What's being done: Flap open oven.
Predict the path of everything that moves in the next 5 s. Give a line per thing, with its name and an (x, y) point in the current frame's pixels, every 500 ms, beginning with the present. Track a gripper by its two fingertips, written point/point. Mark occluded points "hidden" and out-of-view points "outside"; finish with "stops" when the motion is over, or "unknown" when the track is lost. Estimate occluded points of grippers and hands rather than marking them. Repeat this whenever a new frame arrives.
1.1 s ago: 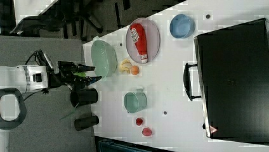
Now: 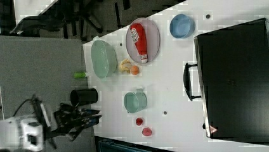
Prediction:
oven door with black handle: (198, 81) (198, 81) (198, 81) (198, 81) (198, 81) (198, 81) (195, 81) (192, 81) (191, 80) stops
black robot gripper: (101, 116)/(100, 111) (127, 106)/(123, 101) (160, 91)/(157, 88) (181, 87)/(178, 85) (193, 85)/(190, 84) (198, 85)/(195, 85) (193, 84)/(190, 84) (186, 83)/(183, 84) (181, 83)/(178, 84) (176, 84)/(173, 84) (148, 77)/(146, 75)

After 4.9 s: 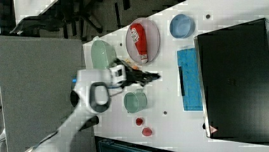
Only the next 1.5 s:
black robot gripper: (160, 76)/(158, 76) (112, 79)/(110, 75) (105, 84)/(103, 80) (98, 90)/(97, 85)

